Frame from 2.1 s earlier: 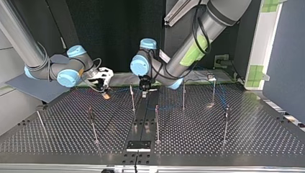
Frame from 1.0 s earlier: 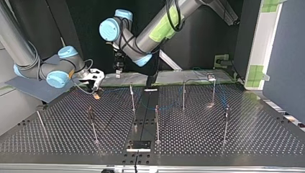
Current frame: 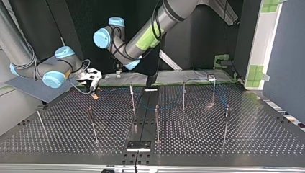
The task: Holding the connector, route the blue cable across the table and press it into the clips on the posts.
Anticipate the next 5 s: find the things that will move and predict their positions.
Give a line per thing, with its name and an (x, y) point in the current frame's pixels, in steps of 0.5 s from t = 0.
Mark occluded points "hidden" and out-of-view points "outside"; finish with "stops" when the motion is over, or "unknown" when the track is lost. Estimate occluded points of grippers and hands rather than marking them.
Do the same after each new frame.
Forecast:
blue cable: (171, 97) (171, 97) (171, 97) (171, 97) (171, 97) (171, 97) (171, 97) (171, 97) (170, 97) (167, 97) (163, 98)
robot's left gripper: (119, 74) (115, 83) (118, 86) (120, 88) (123, 87) (119, 93) (119, 94) (118, 95) (119, 91) (118, 94) (115, 98)
robot's right gripper: (98, 93) (98, 93) (98, 93) (98, 93) (98, 93) (98, 93) (98, 93) (98, 93) (98, 96) (94, 99) (87, 100)

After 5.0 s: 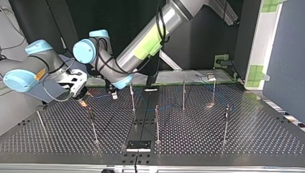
blue cable: (163, 98) (159, 99) (158, 100) stops
robot's left gripper: (115, 98) (111, 104) (108, 110) (110, 117) (110, 122) (112, 129) (113, 124) (112, 119) (99, 110) (92, 107) (92, 105)
robot's right gripper: (87, 100) (77, 103) (71, 105) (70, 107) (67, 111) (62, 114) (61, 113) (62, 113) (63, 113) (65, 112) (68, 111)

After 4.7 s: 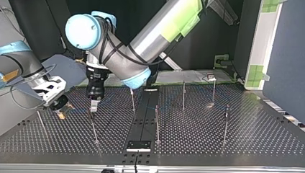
robot's left gripper: (94, 107) (97, 107) (118, 108) (121, 96) (123, 84) (126, 76) (132, 69) (138, 62) (150, 61) (165, 60) (170, 50)

